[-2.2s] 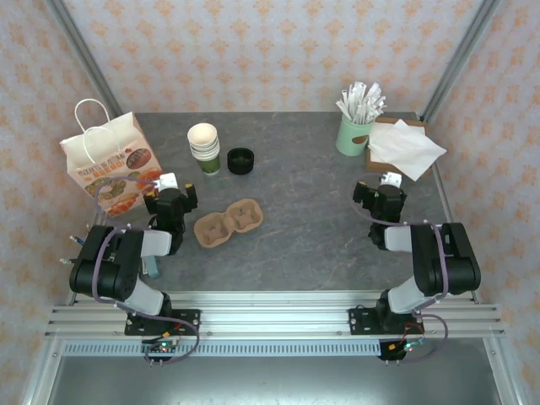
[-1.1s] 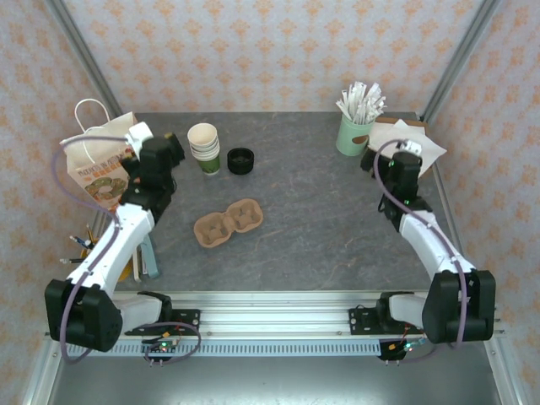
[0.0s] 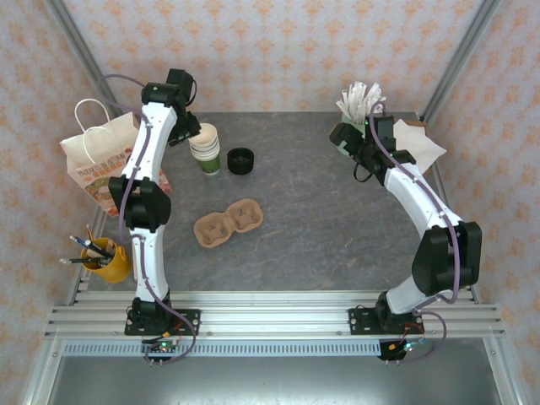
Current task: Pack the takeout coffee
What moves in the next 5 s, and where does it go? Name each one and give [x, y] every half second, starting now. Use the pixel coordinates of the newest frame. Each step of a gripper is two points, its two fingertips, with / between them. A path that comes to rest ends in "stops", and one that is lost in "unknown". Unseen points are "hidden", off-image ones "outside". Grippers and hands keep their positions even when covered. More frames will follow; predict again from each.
green paper cup: [203, 140] [204, 141] [205, 142] [206, 142] [207, 143] [202, 139] [195, 134] [188, 121] [205, 115] [303, 184] [299, 193]
stack of paper cups: [205, 151] [206, 152] [207, 152] [207, 152] [208, 153] [202, 154] [195, 155] stops
robot's left gripper: [177, 142]/[189, 137] [186, 145]/[192, 142] [187, 145]/[191, 143] [187, 143]/[192, 141] [190, 141]/[190, 141] [187, 128]/[187, 128] [182, 127]/[182, 127] [175, 126]/[175, 126] [178, 106]/[178, 106] [293, 182]/[293, 182] [287, 183]/[287, 183]
robot's right gripper: [337, 135]/[360, 152] [338, 135]/[360, 152] [337, 135]/[359, 152] [336, 135]/[358, 153] [336, 135]/[359, 153] [337, 135]/[359, 153] [336, 133]/[358, 151] [335, 133]/[357, 150] [333, 132]/[356, 149] [348, 139]/[369, 159] [342, 144]/[363, 164]

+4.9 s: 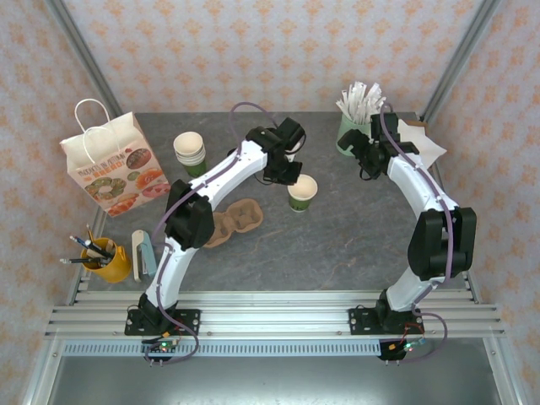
green paper cup: [302, 192] [288, 194] [280, 197] stops
black cup lid: [240, 158] [240, 158] [240, 158] [240, 158] [240, 158] [240, 158] [238, 160] [244, 155] [268, 147] [280, 140] [289, 133]
robot's left gripper: [289, 182]/[289, 182] [275, 184]/[276, 184] [243, 165]/[263, 163] [229, 161]/[242, 147] [230, 171]/[239, 157] [231, 173]/[237, 164] [229, 170]/[230, 170] [229, 164]/[229, 164] [260, 153]/[260, 153] [268, 144]/[268, 144] [275, 138]/[275, 138]
robot's right gripper: [344, 145]/[365, 165] [320, 149]/[342, 165] [319, 148]/[340, 164] [321, 143]/[343, 159] [321, 141]/[343, 156] [321, 141]/[343, 156] [321, 141]/[344, 156] [315, 143]/[337, 157] [297, 134]/[312, 145] [286, 136]/[297, 144] [288, 135]/[291, 137]

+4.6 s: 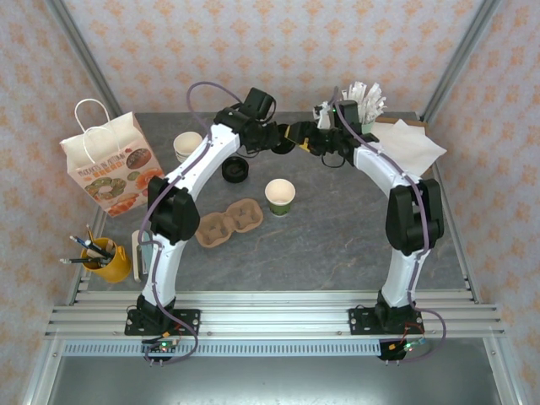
black cup lid: [282, 139] [291, 132] [291, 129] [278, 135] [273, 145] [273, 151] [272, 153] [269, 155] [269, 156] [268, 156] [269, 160]
robot's left gripper: [271, 143]/[271, 143] [275, 138]/[275, 138] [222, 116]/[249, 108] [239, 112]/[261, 117] [255, 125]/[267, 128] [257, 143]/[266, 145] [259, 143]/[265, 144] [262, 144]/[266, 145] [262, 148]/[264, 149] [263, 148]/[263, 148] [264, 157]/[264, 157]
robot's right gripper: [286, 135]/[296, 142] [289, 135]/[292, 137] [296, 121]/[299, 117] [277, 142]/[276, 138] [274, 141]/[273, 136] [275, 149]/[273, 145] [273, 148]/[271, 144] [269, 152]/[267, 147] [267, 152]/[265, 147] [271, 157]/[267, 138] [322, 134]/[354, 129]

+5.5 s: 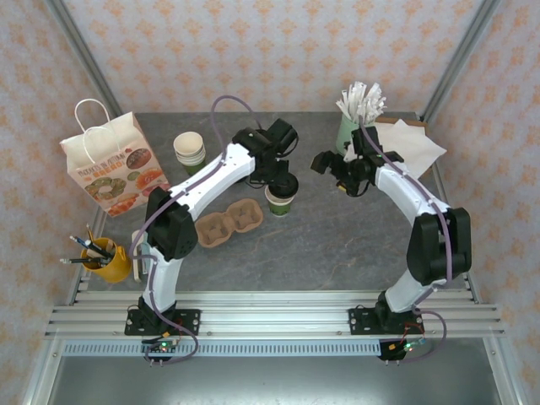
black cup lid: [283, 185] [283, 186] [282, 188] [281, 189] [279, 189] [279, 190] [278, 191] [280, 192] [281, 193] stops
robot's left gripper: [273, 180]/[273, 180] [270, 185]/[270, 185] [271, 184]/[271, 184] [271, 185]/[271, 185] [270, 185]/[270, 185] [270, 185]/[270, 185] [269, 189]/[270, 189] [271, 189]/[271, 190] [272, 190]/[272, 190] stops
robot's right gripper: [314, 169]/[336, 184] [301, 183]/[319, 194] [294, 191]/[310, 200] [295, 190]/[309, 197] [293, 191]/[307, 198] [292, 191]/[306, 198] [292, 191]/[306, 198] [293, 194]/[305, 200] [294, 195]/[307, 201] [296, 197]/[308, 203] [298, 202]/[305, 204]

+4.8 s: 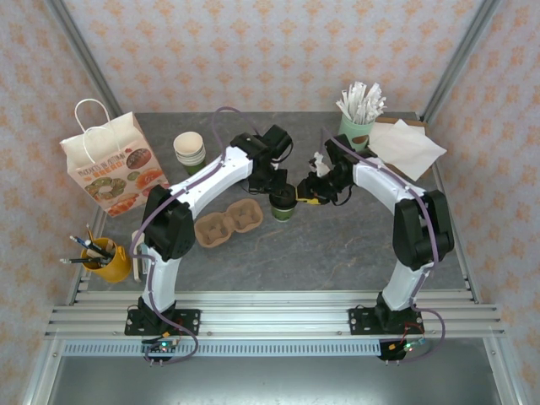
green paper cup: [283, 202] [283, 202] [279, 198] [277, 187] [276, 178] [274, 177] [272, 176] stops
black cup lid: [283, 196] [283, 196] [279, 191] [277, 180] [276, 171] [273, 170] stops
robot's left gripper: [275, 193]/[275, 193] [272, 195]/[272, 195] [268, 190]/[269, 190] [266, 178]/[266, 178] [264, 174]/[264, 173] [262, 173]/[262, 173] [262, 173]/[262, 173] [262, 173]/[262, 173] [263, 172]/[263, 172] [262, 175]/[262, 175] [259, 171]/[259, 171]
robot's right gripper: [298, 200]/[305, 203] [298, 204]/[306, 205] [296, 197]/[306, 199] [292, 178]/[308, 184] [299, 163]/[312, 180] [290, 161]/[298, 176] [282, 169]/[290, 180] [281, 172]/[288, 182] [282, 172]/[288, 180] [282, 177]/[291, 186] [290, 163]/[301, 174]

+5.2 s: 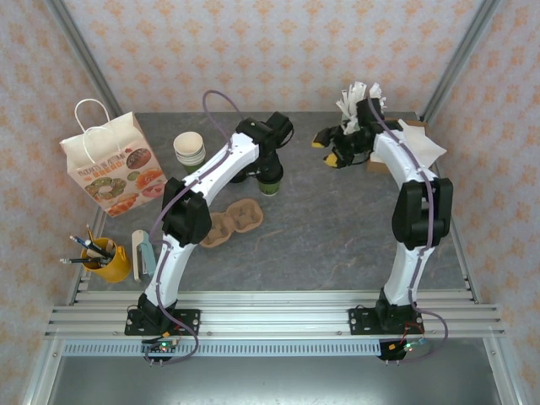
green paper cup: [269, 178] [280, 192] [287, 199] [289, 201] [289, 201] [291, 201] [290, 200] [289, 200] [288, 199] [286, 198] [284, 197]
black cup lid: [269, 172] [280, 186] [287, 194] [289, 195] [290, 195] [291, 195] [290, 194] [289, 194] [288, 193] [286, 192] [284, 191]
robot's left gripper: [259, 171]/[259, 171] [272, 178]/[272, 178] [283, 184]/[284, 184] [284, 186]/[284, 187] [284, 186]/[284, 186] [285, 188]/[285, 188] [283, 186]/[283, 186] [284, 186]/[284, 186] [284, 189]/[284, 189] [275, 184]/[275, 184] [274, 186]/[274, 186]
robot's right gripper: [312, 147]/[322, 160] [308, 159]/[319, 172] [296, 182]/[304, 192] [298, 185]/[305, 192] [302, 189]/[307, 194] [303, 189]/[308, 193] [306, 192]/[311, 197] [305, 195]/[309, 199] [305, 200]/[309, 203] [299, 187]/[305, 192] [299, 190]/[304, 195]

